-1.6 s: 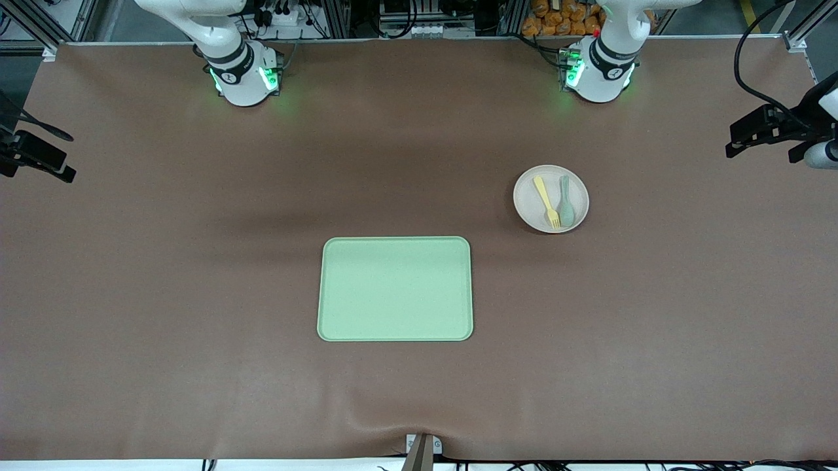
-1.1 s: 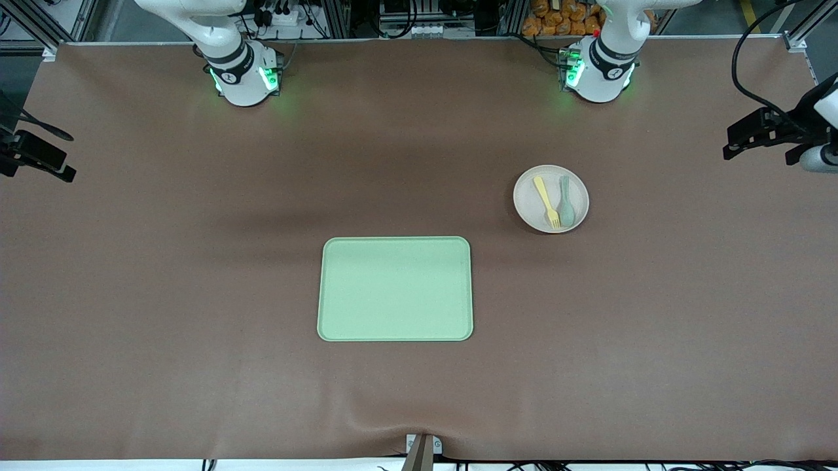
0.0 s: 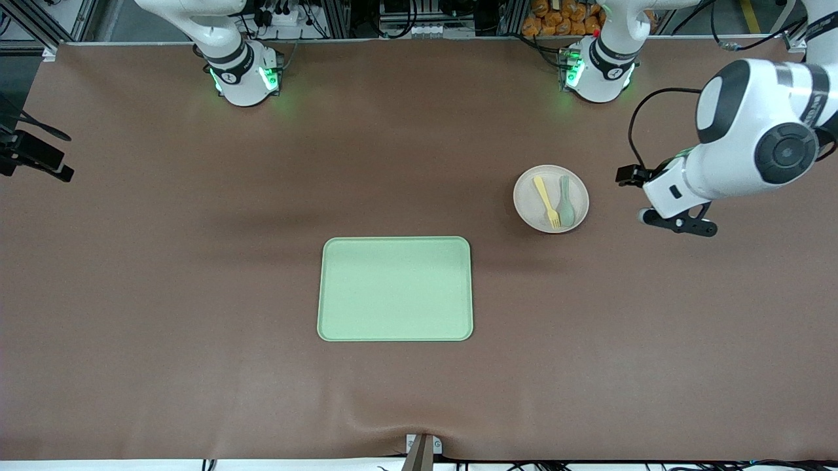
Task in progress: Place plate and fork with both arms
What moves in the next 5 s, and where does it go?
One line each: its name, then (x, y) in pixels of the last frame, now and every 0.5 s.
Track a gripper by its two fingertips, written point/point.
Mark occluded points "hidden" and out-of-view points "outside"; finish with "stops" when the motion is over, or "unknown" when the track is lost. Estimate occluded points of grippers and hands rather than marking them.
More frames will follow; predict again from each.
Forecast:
round beige plate: (551, 199) (551, 199) (551, 199) (551, 199) (551, 199) (551, 199) (550, 200) (545, 220) (533, 253) (494, 281) (449, 283)
yellow fork: (546, 201) (546, 201) (546, 201) (546, 201) (546, 201) (546, 201) (546, 203) (541, 224) (528, 258) (491, 285) (445, 287)
pale green spoon: (566, 200) (566, 200) (566, 200) (566, 200) (566, 200) (566, 200) (566, 203) (563, 223) (552, 254) (515, 282) (470, 284)
robot's left gripper: (621, 183)/(663, 191) (601, 194)/(638, 201) (584, 203)/(618, 208) (573, 201)/(606, 206) (572, 198)/(604, 203) (572, 197)/(600, 201) (578, 201)/(587, 202) (580, 223)/(583, 223) (572, 253)/(574, 253) (532, 281)/(534, 281) (485, 280)/(486, 280)

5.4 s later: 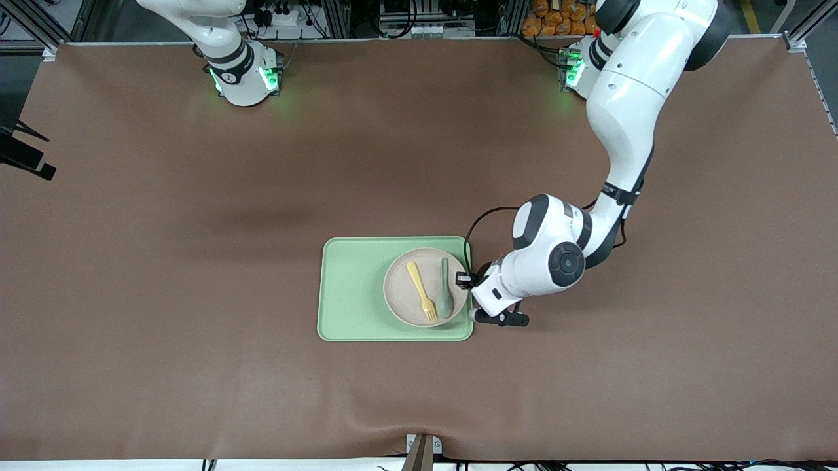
round beige plate: (426, 287) (411, 285) (406, 285) stops
yellow fork: (422, 292) (407, 289) (403, 289) stops
pale green spoon: (445, 288) (429, 287) (424, 285) (419, 283) stops
robot's left gripper: (461, 285)/(463, 286) (446, 285)/(447, 285) (439, 283)/(440, 283) (425, 285)/(440, 286) (462, 314)/(499, 314) (604, 333)/(643, 322) (668, 302)/(714, 293) (759, 220)/(815, 216) (725, 167)/(782, 169) (721, 147)/(781, 155) (722, 145)/(782, 152)
robot's right gripper: outside/(49, 174) (1, 166)/(51, 174) (2, 166)/(52, 174) (2, 166)/(52, 174) (13, 172)/(62, 179) (67, 212)/(115, 215) (139, 262)/(185, 259) (207, 292)/(251, 282) (219, 307)/(261, 295) (263, 323)/(303, 307) (305, 327)/(344, 308)

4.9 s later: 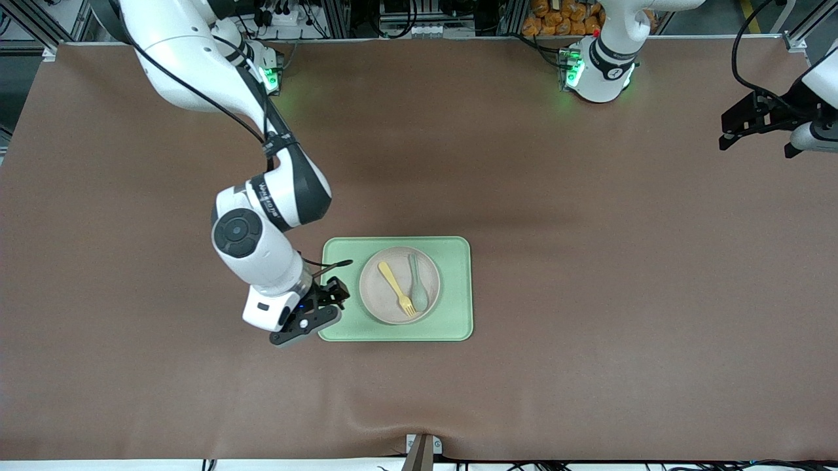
robot's left gripper: (723, 146)/(783, 153) (705, 138)/(762, 146) (715, 139)/(773, 146) (714, 140)/(772, 147) (726, 142)/(784, 148) (724, 142)/(782, 148) (724, 145)/(782, 151) stops
robot's right gripper: (299, 327)/(337, 308) (346, 318)/(380, 297) (357, 311)/(387, 292) (375, 300)/(399, 285) (375, 300)/(395, 288) (377, 299)/(395, 287) (380, 297)/(398, 285) (380, 297)/(397, 286) (387, 294)/(393, 290) stops

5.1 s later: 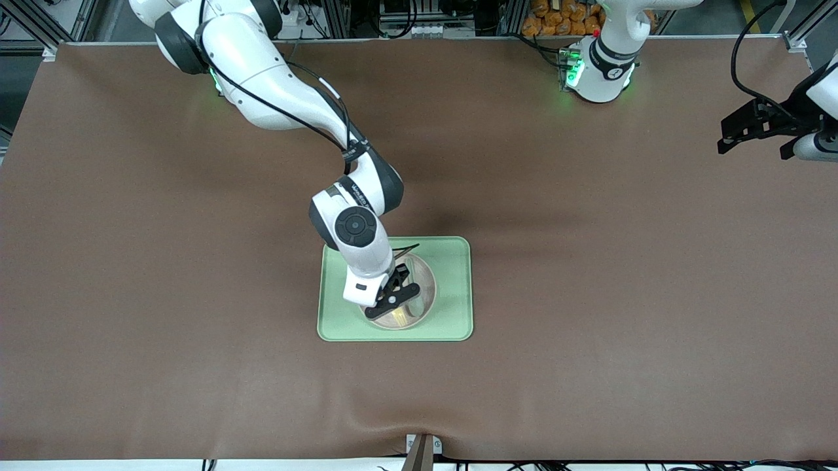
yellow fork: (389, 297) (347, 315) (335, 303) (337, 298) stops
robot's right gripper: (383, 297)/(389, 294) (342, 313)/(348, 311) (320, 304)/(326, 303) (329, 296)/(335, 296) (331, 291)/(345, 291) (309, 296)/(345, 296) (232, 306)/(274, 307) (130, 284)/(177, 283) (42, 238)/(95, 237) (63, 200)/(113, 204) (56, 202)/(107, 205)

